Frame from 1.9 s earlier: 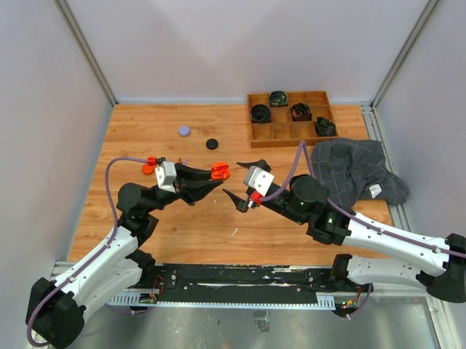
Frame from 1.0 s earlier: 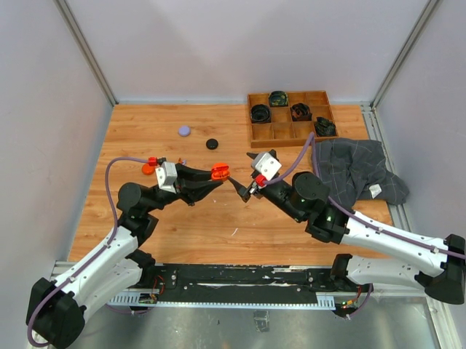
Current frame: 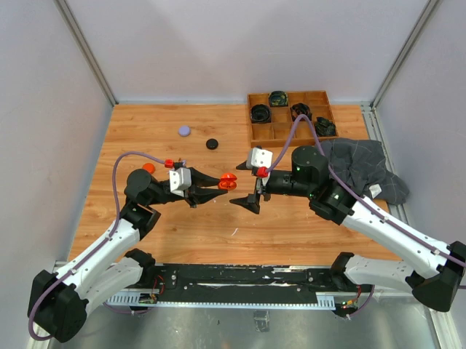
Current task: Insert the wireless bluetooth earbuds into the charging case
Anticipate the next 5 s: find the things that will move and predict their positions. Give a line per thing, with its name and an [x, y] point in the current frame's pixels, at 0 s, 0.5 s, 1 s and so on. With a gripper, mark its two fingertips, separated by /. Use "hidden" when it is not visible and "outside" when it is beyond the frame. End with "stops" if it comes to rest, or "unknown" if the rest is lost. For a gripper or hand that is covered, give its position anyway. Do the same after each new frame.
orange charging case: [227, 182] [229, 178] [225, 171] [237, 180] [258, 190] [266, 195] stops
robot's left gripper: [226, 183]/[227, 190] [227, 179]/[228, 185] [223, 172]/[225, 176] [230, 178]/[233, 179] [259, 192]/[262, 192] [263, 199]/[269, 198] [240, 186]/[256, 185] [190, 166]/[209, 162] [193, 141]/[212, 140] [199, 141]/[216, 143] [204, 142]/[217, 144]
robot's right gripper: [230, 200]/[236, 169] [227, 203]/[230, 172] [237, 188]/[250, 161] [266, 185]/[289, 169] [273, 184]/[298, 171] [275, 182]/[301, 169] stops

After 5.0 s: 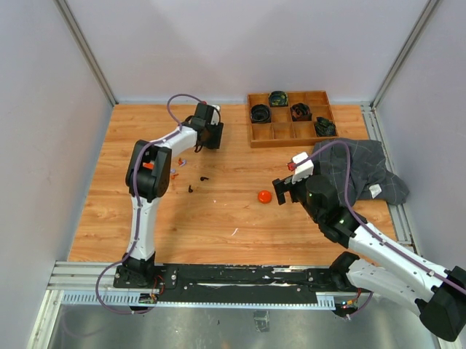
black charging case: [212, 144] [209, 149] [222, 163] [227, 163] [233, 161] [236, 161] [238, 161] [241, 160] [247, 155] [256, 153] [247, 166]
robot's left gripper: [205, 142]/[217, 145] [203, 150]/[215, 149] [218, 167]/[227, 161] [228, 167]/[233, 158] [236, 166]/[240, 156] [239, 165]/[242, 154] [240, 166]/[243, 156] [240, 168]/[244, 155] [228, 166]/[242, 156] [218, 150]/[236, 157] [233, 156]/[239, 170]
robot's right gripper: [276, 183]/[302, 171] [273, 185]/[298, 172] [261, 183]/[284, 168] [244, 178]/[262, 166] [237, 173]/[254, 163] [235, 170]/[250, 161] [236, 167]/[247, 160] [238, 165]/[243, 162] [246, 161]/[250, 158] [256, 159]/[260, 154] [248, 171]/[250, 166]

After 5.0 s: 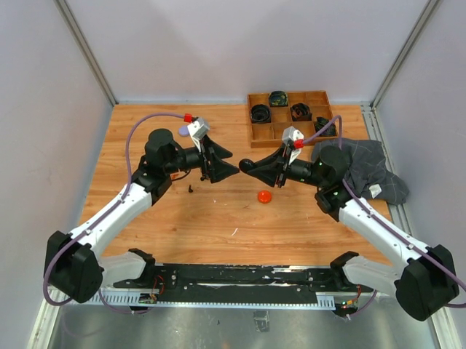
black charging case: [247, 166] [241, 172] [241, 173] [241, 172] [242, 169] [242, 168] [242, 169] [243, 172] [244, 174] [247, 181] [249, 184]
robot's left gripper: [232, 155]/[239, 169] [239, 163]/[240, 177] [240, 170]/[240, 175] [239, 169]/[240, 173] [241, 167]/[242, 171] [241, 165]/[243, 172] [239, 161]/[243, 171] [236, 154]/[242, 165] [227, 152]/[238, 162] [198, 177]/[217, 176] [185, 187]/[205, 184]
robot's right gripper: [249, 171]/[251, 165] [244, 177]/[245, 173] [242, 178]/[242, 173] [240, 178]/[242, 169] [241, 176]/[242, 168] [240, 175]/[241, 169] [240, 176]/[241, 170] [243, 180]/[243, 174] [244, 181]/[245, 175] [247, 188]/[249, 183] [248, 191]/[250, 185]

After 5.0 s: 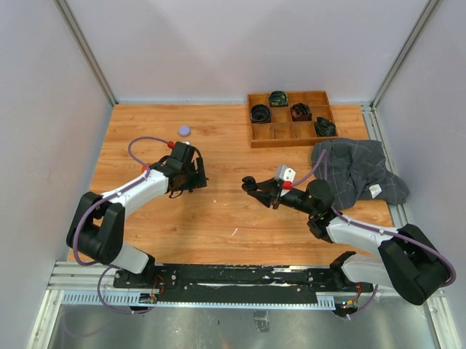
robot's left gripper: [185, 186]/[204, 183] [187, 185]/[206, 183] [195, 186]/[212, 186] [195, 191]/[212, 191] [188, 176]/[207, 180] [191, 180]/[207, 185] [187, 186]/[202, 191] [189, 189]/[198, 192] [188, 191]/[200, 194] [193, 190]/[205, 192] [196, 191]/[208, 193]

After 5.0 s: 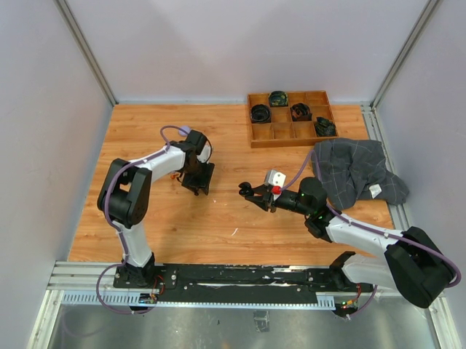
black charging case: [245, 190] [245, 190] [246, 190] [245, 191] [244, 191] [244, 191] [244, 191] [244, 191] [241, 191] [243, 181] [245, 172]
black earbud: [197, 193] [198, 193] [198, 193] [197, 194] [197, 195] [197, 195] [197, 195] [197, 195] [199, 197] [213, 185] [224, 175]
robot's left gripper: [196, 191]/[208, 193] [200, 188]/[212, 191] [204, 190]/[216, 193] [203, 193]/[214, 197] [199, 185]/[212, 189] [194, 190]/[204, 193] [194, 193]/[202, 195] [195, 194]/[200, 195] [197, 195]/[201, 195] [209, 173]/[213, 174] [225, 166]/[228, 167]
robot's right gripper: [245, 197]/[247, 191] [245, 197]/[247, 191] [245, 198]/[247, 192] [244, 199]/[246, 193] [244, 199]/[246, 193] [244, 199]/[246, 193] [244, 199]/[246, 193] [244, 199]/[246, 193] [241, 199]/[243, 193] [241, 188]/[243, 182] [244, 178]/[247, 172]

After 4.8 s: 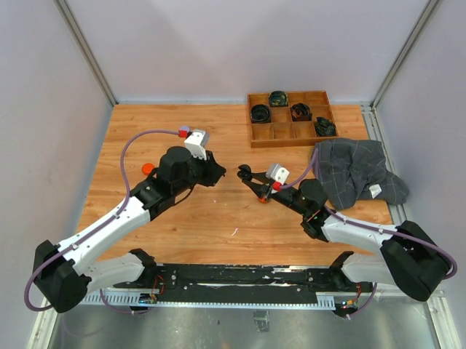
black charging case: [245, 172] [246, 170] [246, 169] [247, 169] [251, 173] [255, 176] [257, 178] stops
robot's left gripper: [221, 167]/[225, 168] [232, 165]/[236, 166] [239, 163]/[242, 164] [240, 164]/[245, 166] [238, 166]/[249, 170] [221, 163]/[239, 165] [204, 165]/[221, 165] [207, 167]/[223, 167] [210, 174]/[225, 174] [205, 182]/[221, 182] [203, 167]/[218, 169]
robot's right gripper: [243, 179]/[246, 174] [243, 176]/[247, 171] [244, 176]/[247, 171] [244, 176]/[248, 170] [245, 177]/[248, 172] [251, 181]/[255, 176] [256, 186]/[259, 181] stops

